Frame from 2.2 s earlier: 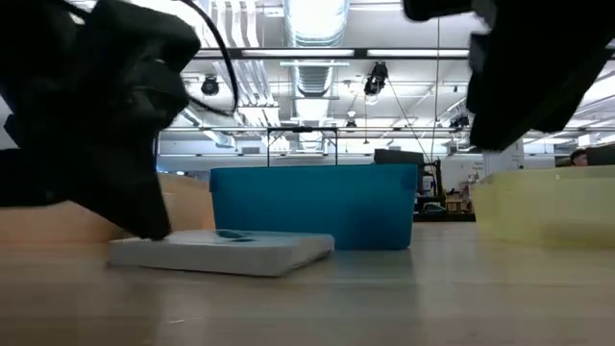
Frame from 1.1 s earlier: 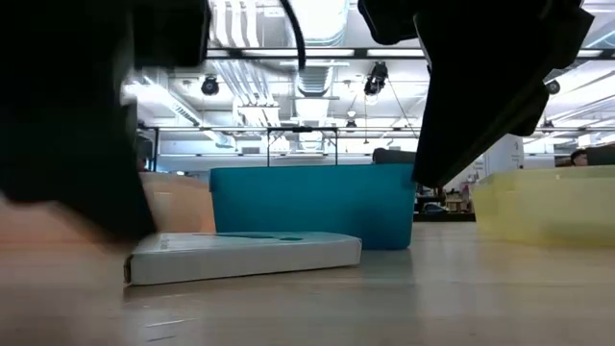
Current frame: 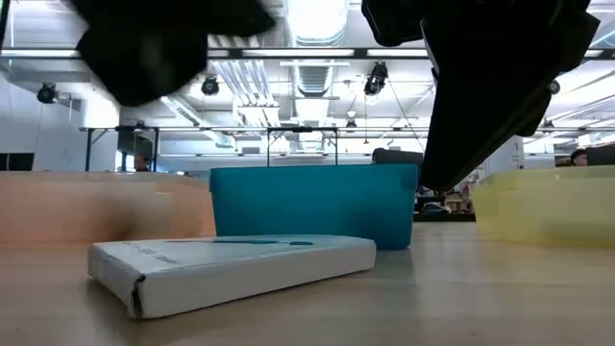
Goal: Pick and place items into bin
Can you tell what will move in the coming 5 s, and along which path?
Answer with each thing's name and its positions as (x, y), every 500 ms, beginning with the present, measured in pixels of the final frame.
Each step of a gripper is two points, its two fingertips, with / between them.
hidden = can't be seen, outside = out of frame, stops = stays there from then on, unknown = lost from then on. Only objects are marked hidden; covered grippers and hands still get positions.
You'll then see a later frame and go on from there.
white and green Acer box: (229, 266) (229, 266) (230, 267) (234, 271) (239, 274) (219, 240) (184, 183) (165, 179) (163, 180) (181, 182) (209, 187)
robot's left gripper: outside (155, 193)/(155, 193) (151, 222)/(151, 222) (144, 237)/(144, 237) (145, 261)/(145, 261) (159, 259)/(159, 259) (159, 263)/(159, 263) (173, 260)/(173, 260) (178, 252)/(178, 252) (202, 229)/(202, 229) (222, 203)/(222, 203)
robot's right gripper: (431, 192)/(432, 192) (436, 170)/(435, 170) (417, 234)/(410, 233) (321, 236)/(312, 219) (370, 264)/(333, 226) (360, 276)/(325, 237) (242, 124)/(237, 99) (244, 129)/(240, 106) (264, 151)/(233, 117) (225, 86)/(193, 52) (257, 148)/(223, 116)

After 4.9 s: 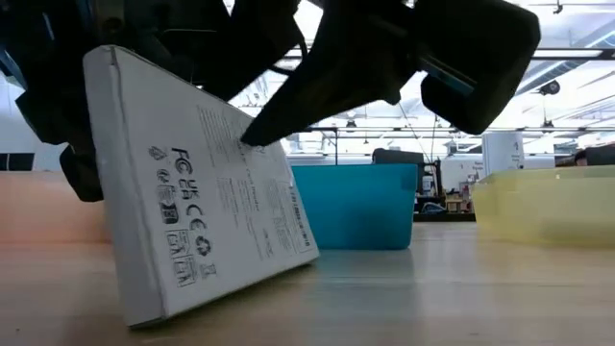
white and green Acer box: (200, 186) (247, 191) (287, 182) (311, 166) (342, 200) (514, 302) (533, 303) (533, 303) (466, 302) (404, 297) (413, 291)
robot's left gripper: (222, 203)/(222, 203) (252, 173)/(252, 173) (289, 159)/(289, 159) (317, 139)/(317, 139) (324, 129)/(324, 129) (331, 109)/(331, 109) (311, 109)/(311, 109) (303, 96)/(303, 96) (212, 79)/(212, 79) (182, 263)/(182, 263) (207, 194)/(207, 194)
robot's right gripper: (246, 140)/(213, 106) (291, 178)/(253, 149) (309, 177)/(271, 151) (332, 151)/(291, 130) (338, 142)/(299, 125) (425, 189)/(369, 178) outside/(540, 167) outside outside outside outside

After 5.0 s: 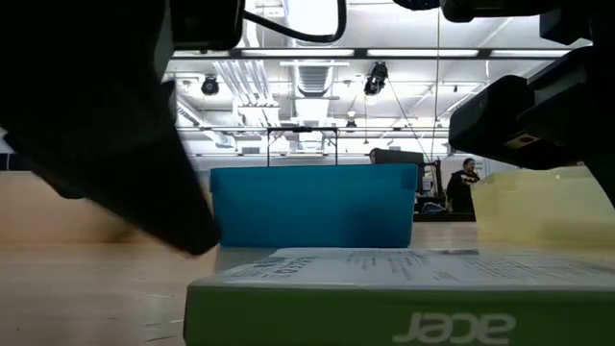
white and green Acer box: (413, 291) (413, 291) (404, 294) (380, 286) (337, 175) (292, 146) (339, 156) (342, 157) stops
robot's left gripper: (207, 194)/(207, 194) (231, 191)/(231, 191) (230, 265)/(230, 265) (179, 330)/(179, 330) (196, 307)/(196, 307) (278, 270)/(278, 270) (297, 230)/(297, 230) (302, 225)/(302, 225) (303, 221)/(303, 221) (291, 228)/(291, 228) (291, 227)/(291, 227)
robot's right gripper: outside outside outside outside/(543, 275) (475, 96)/(429, 116) outside/(318, 41) (413, 33)/(377, 77) (433, 16)/(389, 81) (385, 62)/(342, 61) outside outside

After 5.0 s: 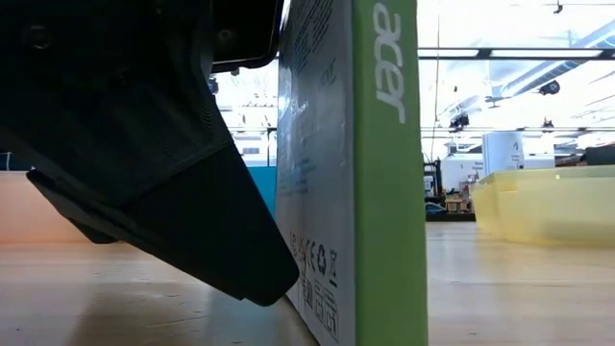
white and green Acer box: (344, 158) (344, 158) (342, 157) (347, 157) (361, 158) (387, 148) (451, 114) (554, 88) (613, 149) (613, 152) (588, 182)
robot's left gripper: (291, 227)/(291, 227) (297, 220)/(297, 220) (299, 219)/(299, 219) (300, 219)/(300, 219) (300, 219)/(300, 219) (309, 220)/(309, 220) (320, 219)/(320, 219) (337, 218)/(337, 218) (346, 211)/(346, 211) (345, 215)/(345, 215) (341, 217)/(341, 217)
robot's right gripper: outside outside (411, 2)/outside outside (372, 29)/(324, 1) (393, 29)/(372, 21) (464, 20)/(462, 20) (554, 14)/(554, 15) (576, 104)/(576, 104) (575, 93)/(574, 93) (545, 140)/(545, 140)

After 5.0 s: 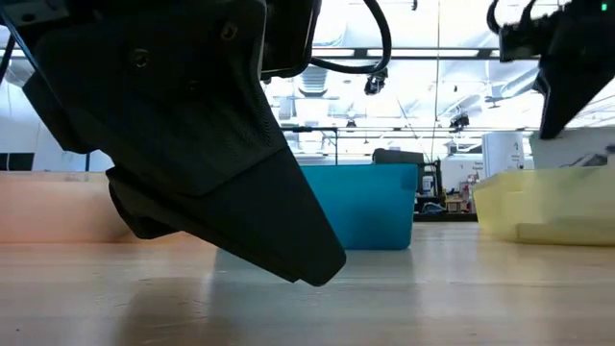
white and green Acer box: (588, 182) (583, 212) (580, 229) stops
robot's left gripper: (341, 217)/(341, 217) (356, 178)/(356, 178) outside (176, 9)/(176, 9) outside (139, 19)/(139, 19) (128, 42)/(128, 42) (130, 54)/(130, 54) (131, 55)/(131, 55) (134, 73)/(134, 73) (136, 92)/(136, 92)
robot's right gripper: (545, 140)/(545, 140) (504, 114)/(506, 111) (557, 37)/(552, 58) (513, 49)/(520, 66) outside outside/(511, 8) (518, 8)/(503, 30) (509, 37)/(495, 53) (490, 75)/(479, 87) (481, 94)/(473, 107) (477, 100)/(470, 111)

